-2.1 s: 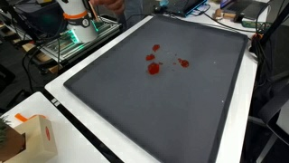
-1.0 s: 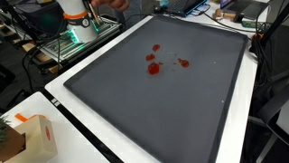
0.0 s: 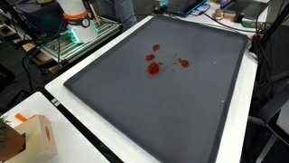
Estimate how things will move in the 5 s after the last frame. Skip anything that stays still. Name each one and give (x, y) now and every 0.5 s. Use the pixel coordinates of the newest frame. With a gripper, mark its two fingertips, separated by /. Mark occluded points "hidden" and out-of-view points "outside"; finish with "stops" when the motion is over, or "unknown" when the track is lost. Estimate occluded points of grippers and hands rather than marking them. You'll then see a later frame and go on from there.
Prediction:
wooden stick: (94, 14) (94, 14) (94, 14) (100, 15) (116, 19) (140, 30) (154, 39) (159, 43) hidden hidden (157, 45)
gripper: (86, 1)/outside (86, 1)/outside (86, 1)/outside (86, 1)/outside (103, 7)/(106, 4) (137, 26)/(139, 24) (152, 37)/(153, 35) (156, 43)/(157, 40) (156, 47)/(157, 45) (157, 48)/(159, 45) (155, 45)/(157, 43)

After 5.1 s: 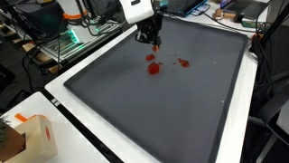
wooden stick: (157, 45) (148, 44) (144, 41) (143, 42) (145, 47) (148, 54) (148, 61) (147, 68) (145, 71) (143, 72) (141, 72)
gripper: (154, 45)/(156, 43) (147, 40)/(149, 38) (143, 36)/(145, 34) (142, 36)/(144, 35) (146, 36)/(148, 36) (150, 45)/(152, 46) (153, 56)/(155, 57) (151, 62)/(153, 63) (148, 66)/(151, 67) (147, 66)/(149, 67) (146, 67)/(148, 67)

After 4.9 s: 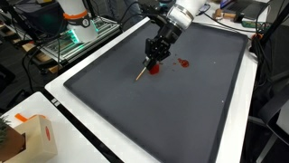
wooden stick: (141, 72) (141, 71) (141, 69) (144, 61) (146, 52) (148, 40) (150, 32) (150, 31) (150, 32) (153, 40) (155, 48)
gripper: (146, 67)/(148, 67) (145, 67)/(147, 67) (145, 64)/(146, 64) (146, 57)/(148, 57) (148, 45)/(150, 44) (148, 32)/(150, 31) (149, 25)/(151, 24) (150, 23)/(152, 22) (150, 23)/(152, 22) (155, 30)/(157, 29) (157, 43)/(158, 41)

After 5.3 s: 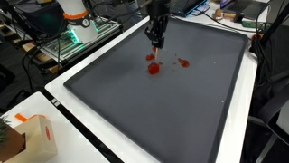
wooden stick: (157, 52) (156, 58) (155, 60) (155, 62) (155, 64) (155, 65) (156, 64) (159, 59) (159, 46) (160, 37) (161, 29)
gripper: (157, 47)/(158, 46) (156, 52)/(157, 51) (155, 55)/(157, 54) (155, 58)/(156, 57) (154, 61)/(156, 59) (155, 61)/(156, 59) (156, 60)/(157, 58) (159, 55)/(160, 53) (159, 41)/(161, 40) (159, 26)/(161, 25) (161, 22)/(163, 20)

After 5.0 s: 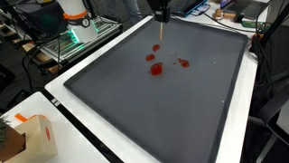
wooden stick: (161, 29) (162, 29) (165, 30) hidden hidden hidden hidden (176, 56) (177, 57) (177, 56) (176, 53)
gripper: (161, 22)/(163, 20) (161, 22)/(163, 20) (165, 23)/(166, 21) (166, 31)/(167, 28) (166, 39)/(167, 37) (170, 47)/(171, 44) (172, 53)/(173, 50) (172, 55)/(172, 53) (172, 56)/(173, 53) (173, 55)/(174, 53) (173, 52)/(175, 49)

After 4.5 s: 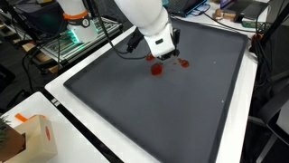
wooden stick: (177, 56) (176, 53) (172, 50) (167, 47) (164, 45) (164, 45) (161, 50) (156, 58) (148, 66) (139, 71) (133, 76)
gripper: (173, 55)/(174, 52) (173, 52)/(175, 49) (171, 47)/(173, 44) (166, 42)/(168, 40) (163, 40)/(165, 39) (163, 40)/(165, 39) (162, 43)/(164, 41) (158, 52)/(161, 51) (150, 59)/(152, 59) (141, 64)/(144, 65) (136, 71)/(139, 72)

